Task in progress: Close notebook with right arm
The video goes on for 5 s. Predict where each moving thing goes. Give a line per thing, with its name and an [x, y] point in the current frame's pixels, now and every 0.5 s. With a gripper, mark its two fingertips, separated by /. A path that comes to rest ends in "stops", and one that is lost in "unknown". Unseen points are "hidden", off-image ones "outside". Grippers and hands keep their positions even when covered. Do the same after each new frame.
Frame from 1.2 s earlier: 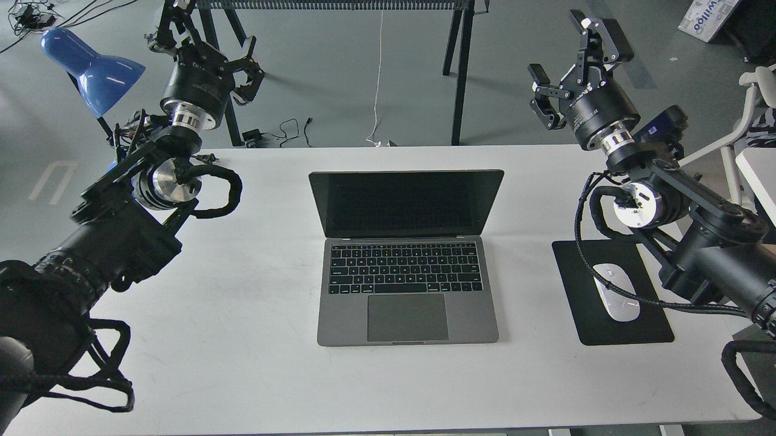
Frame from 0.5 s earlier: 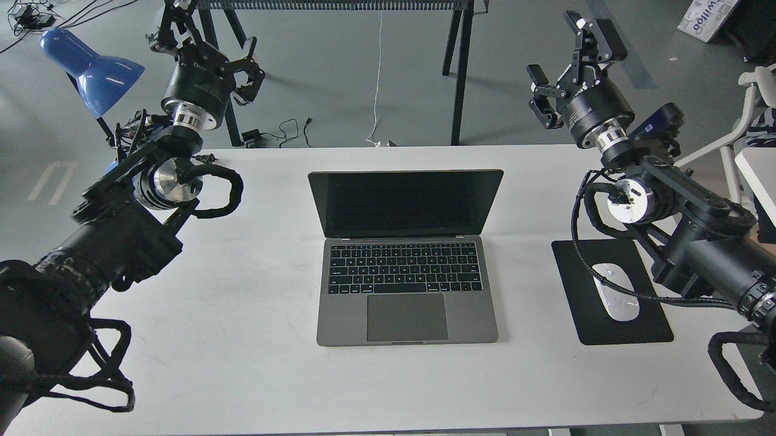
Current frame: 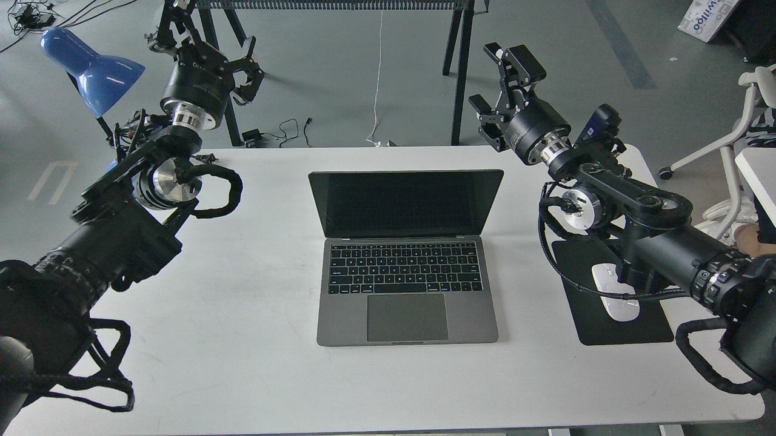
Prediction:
grey laptop: [407, 257] [407, 264] [407, 274] [407, 282] [407, 282] [407, 290] stops
robot's right gripper: [488, 47]/[472, 94] [454, 63]/[443, 110] [463, 84]/[451, 131] [457, 98]/[445, 143] [461, 94]/[449, 141] [456, 143]/[448, 188] [444, 206]/[443, 247] [445, 255]/[447, 295] [445, 268]/[450, 307] [451, 176]/[452, 216] [510, 21]/[495, 72]

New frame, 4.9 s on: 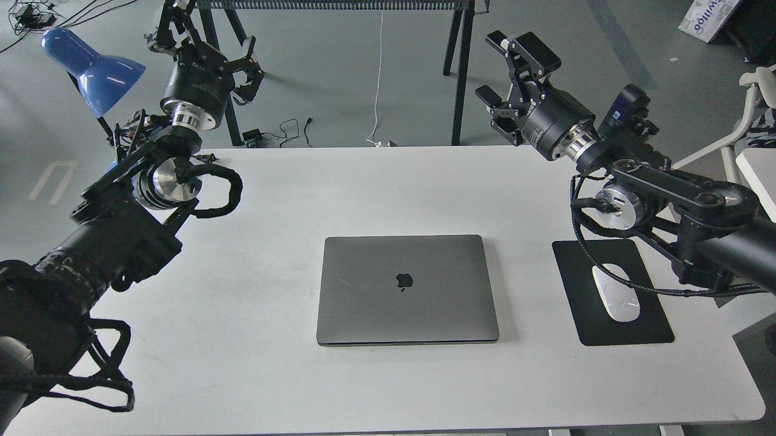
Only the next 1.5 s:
robot's right gripper: [495, 32]/[483, 83] [521, 8]/[502, 62] [537, 2]/[507, 54] unknown

